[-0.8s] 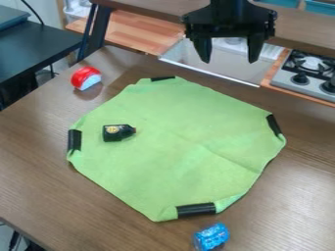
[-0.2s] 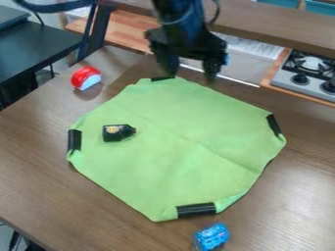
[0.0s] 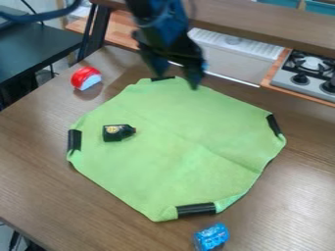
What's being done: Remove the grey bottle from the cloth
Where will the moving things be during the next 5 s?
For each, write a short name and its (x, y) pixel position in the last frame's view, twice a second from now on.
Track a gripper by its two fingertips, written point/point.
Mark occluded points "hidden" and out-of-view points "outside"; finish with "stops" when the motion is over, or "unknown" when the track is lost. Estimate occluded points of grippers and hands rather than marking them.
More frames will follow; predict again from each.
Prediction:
dark bottle with yellow label: (118, 133) (118, 133) (118, 133) (118, 133) (118, 133) (118, 133) (118, 133) (118, 133) (112, 129) (97, 114) (54, 105)
black robot gripper: (161, 77)/(194, 89) (136, 77)/(155, 94) (113, 82)/(125, 99) (99, 92)/(108, 109) (100, 109)/(110, 123) (107, 122)/(117, 136) (111, 127)/(122, 141) (115, 131)/(125, 144) (112, 127)/(118, 136) (98, 110)/(105, 117) (52, 101)/(65, 106)

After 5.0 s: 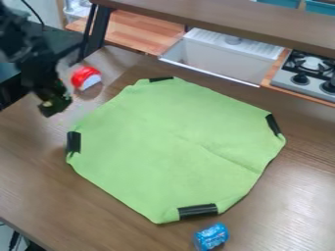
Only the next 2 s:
dark bottle with yellow label: (54, 105) (28, 118) (26, 130) (27, 134) (27, 134)
black robot gripper: (52, 101)/(65, 106) (24, 114)/(40, 121) (17, 125)/(44, 133) (26, 103)/(57, 113) (44, 71)/(73, 85)

